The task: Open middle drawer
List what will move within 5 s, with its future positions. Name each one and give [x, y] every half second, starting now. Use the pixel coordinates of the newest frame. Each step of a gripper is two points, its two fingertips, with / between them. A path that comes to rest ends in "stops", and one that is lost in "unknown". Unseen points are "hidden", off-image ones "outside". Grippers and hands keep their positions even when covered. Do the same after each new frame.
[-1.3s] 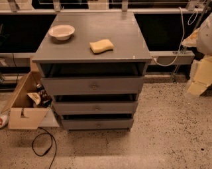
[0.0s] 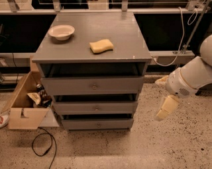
robot gripper: [155, 82]/[156, 119] [147, 91]/[149, 126] [133, 102]/[138, 135] [123, 105]/[126, 136] [120, 106]/[122, 137] [116, 107]/[119, 137] [113, 105]/[118, 134] [110, 100]/[117, 127] [109, 98]/[115, 123] [111, 98]/[114, 124] [112, 98]/[113, 125]

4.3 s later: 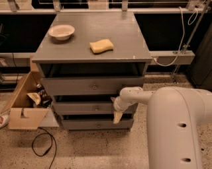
gray wooden drawer: [96, 102] [96, 102] [96, 103] [96, 104] [96, 107] [95, 109] [95, 110] [95, 110] [95, 112] [95, 116] [95, 118]
robot gripper: [111, 98]/[115, 123] [112, 98]/[113, 124] [112, 99]/[112, 122] [111, 101]/[112, 120] [110, 102]/[112, 123] [108, 103]/[112, 126] [108, 101]/[112, 129] [109, 107]/[113, 133] [111, 114]/[114, 133] [113, 122]/[114, 133] [113, 125]/[115, 134]

